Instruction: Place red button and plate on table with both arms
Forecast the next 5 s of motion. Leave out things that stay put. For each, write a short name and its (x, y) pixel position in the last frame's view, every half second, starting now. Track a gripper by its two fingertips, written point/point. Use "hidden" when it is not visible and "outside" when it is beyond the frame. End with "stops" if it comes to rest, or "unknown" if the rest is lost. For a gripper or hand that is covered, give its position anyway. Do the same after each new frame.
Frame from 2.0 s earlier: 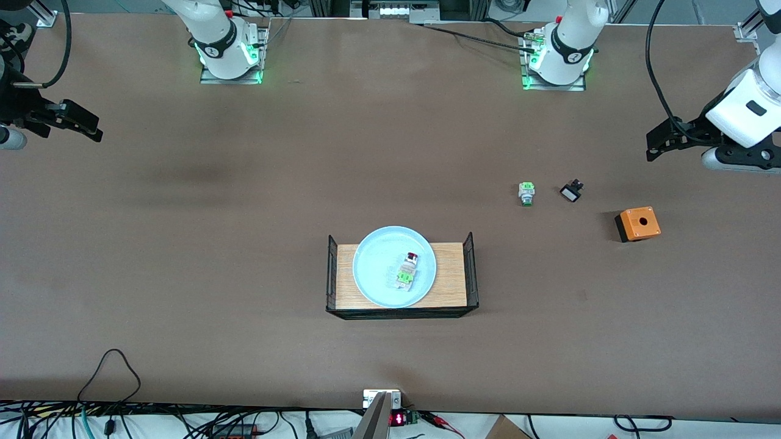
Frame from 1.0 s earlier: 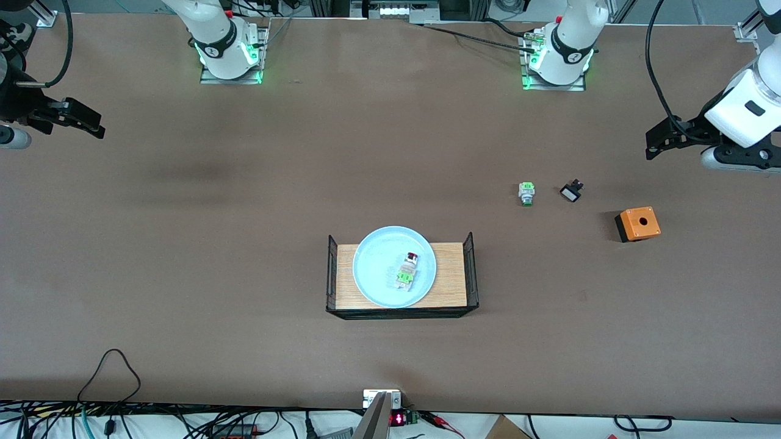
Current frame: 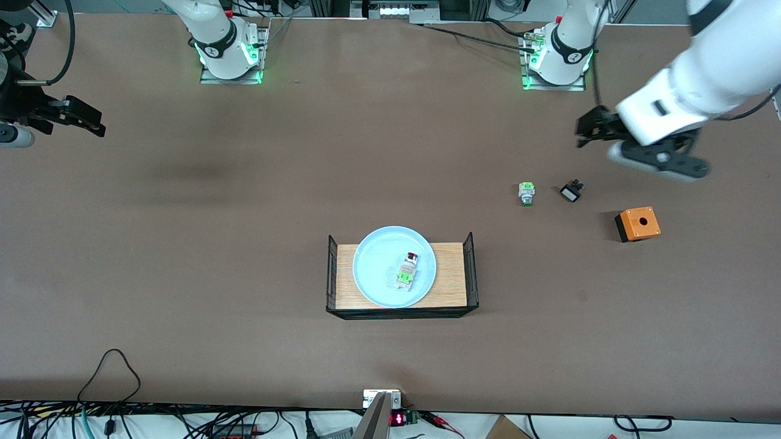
red button with white and green body: (406, 271) (406, 271) (406, 271) (406, 271) (406, 271) (406, 271) (406, 271) (421, 255) (444, 230) hidden hidden
robot's left gripper: (575, 147)/(621, 160) (483, 187)/(528, 201) (407, 227)/(449, 240) (389, 244)/(427, 258) (386, 260)/(423, 271) (390, 267)/(424, 277) (394, 271)/(414, 276) (397, 268)/(414, 273) (437, 225)/(457, 228) (494, 218)/(512, 227) (560, 231)/(573, 245)
robot's right gripper: (53, 130)/(101, 133) (61, 133)/(109, 134) (60, 135)/(108, 136) (59, 135)/(107, 136) (58, 135)/(106, 136) (58, 135)/(106, 136) (58, 135)/(106, 136) (57, 135)/(104, 137) (56, 140)/(103, 141) (61, 143)/(107, 144) (72, 143)/(118, 142)

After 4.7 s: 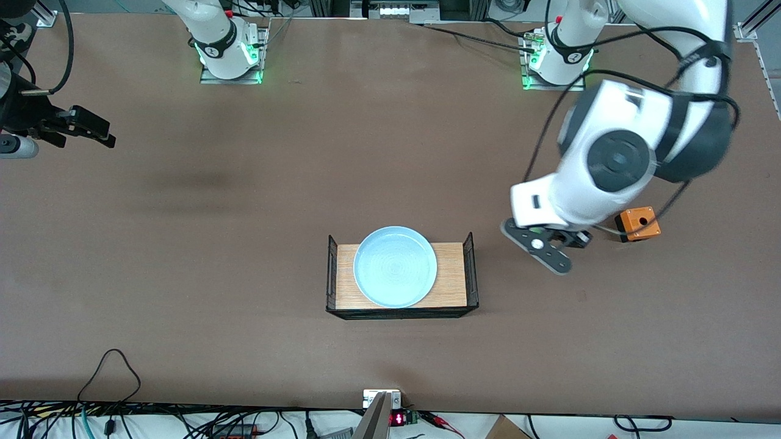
robot's left gripper: (531, 225)/(546, 237) (581, 239)/(590, 254) (592, 242)/(595, 257) (581, 245)/(582, 259) (580, 242)/(580, 265) (580, 227)/(584, 260) (588, 201)/(608, 230) (597, 175)/(633, 189) (639, 173)/(685, 180) (662, 157)/(710, 159) (651, 161)/(702, 164)
robot's right gripper: (66, 143)/(112, 144) (83, 143)/(128, 141) (172, 144)/(213, 149) (258, 144)/(297, 153) (312, 167)/(350, 177) (338, 187)/(368, 208) (347, 206)/(367, 234) (358, 222)/(373, 251) (359, 228)/(374, 257) (368, 234)/(378, 253) (372, 242)/(376, 248)

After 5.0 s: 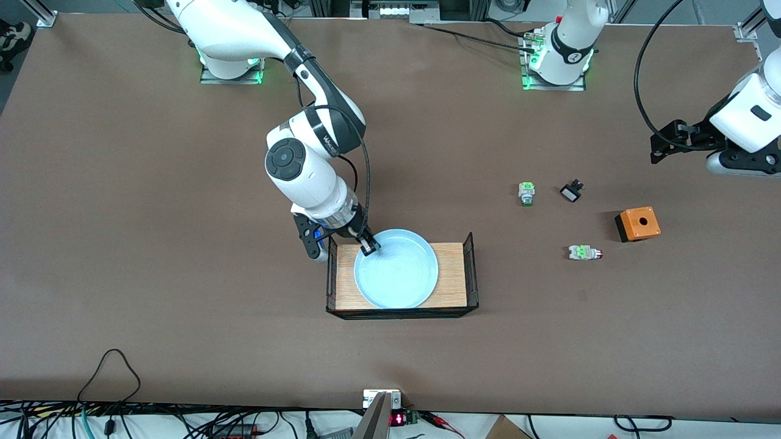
light blue plate: (397, 268) (398, 269) (400, 270) (400, 266) (385, 249) (328, 231) (270, 221) (228, 213) (206, 208) (208, 203) (213, 195)
robot's right gripper: (372, 242)/(376, 248) (377, 242)/(378, 244) (379, 241)/(380, 242) (380, 238)/(380, 239) (370, 216)/(371, 217) (291, 206)/(292, 206) (225, 208)/(226, 208) (184, 203)/(185, 203) (167, 203)/(168, 203) (172, 200)/(173, 200) (179, 194)/(180, 194)

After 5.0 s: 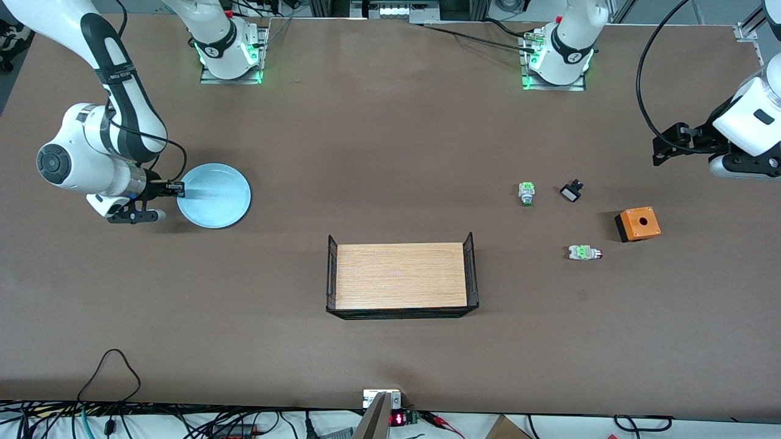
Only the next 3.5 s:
robot's right gripper: (179, 194)/(181, 194) (181, 190)/(185, 190) (155, 191)/(181, 189) (130, 193)/(165, 193) (126, 185)/(165, 187) (93, 182)/(138, 184) (46, 170)/(92, 176) (44, 162)/(91, 166)

